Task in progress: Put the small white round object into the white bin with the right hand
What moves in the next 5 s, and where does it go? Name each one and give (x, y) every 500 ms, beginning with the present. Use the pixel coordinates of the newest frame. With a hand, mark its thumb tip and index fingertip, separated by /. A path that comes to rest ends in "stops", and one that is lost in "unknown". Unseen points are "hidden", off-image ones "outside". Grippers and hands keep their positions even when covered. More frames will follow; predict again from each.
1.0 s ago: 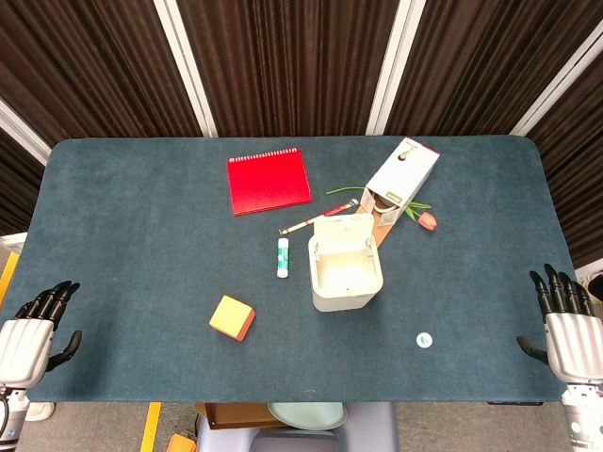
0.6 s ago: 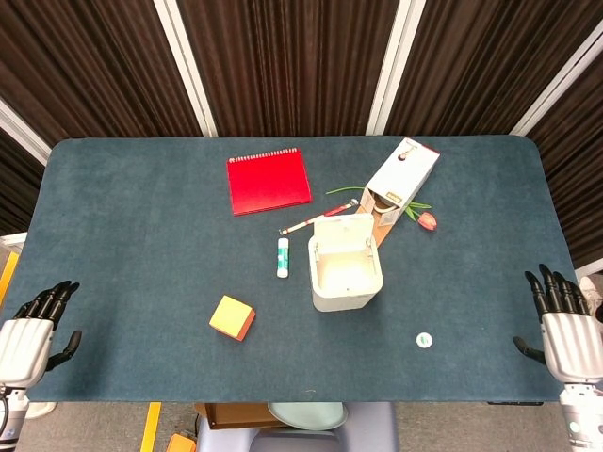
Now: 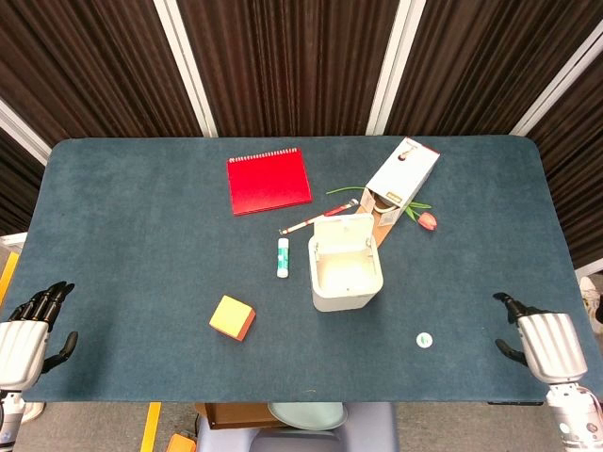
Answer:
small white round cap: (424, 340) (424, 340) (424, 340) (424, 340) (424, 338) (427, 326) (429, 302) (406, 273) (371, 259) hidden hidden
right hand: (497, 341)/(495, 296) (461, 356)/(448, 315) (438, 357)/(428, 327) (430, 354)/(421, 330) (427, 349)/(420, 328) (428, 336)/(424, 316) (430, 312)/(428, 292) (407, 284)/(405, 262) (372, 270)/(369, 249) (360, 269)/(351, 238) (412, 275)/(406, 239)

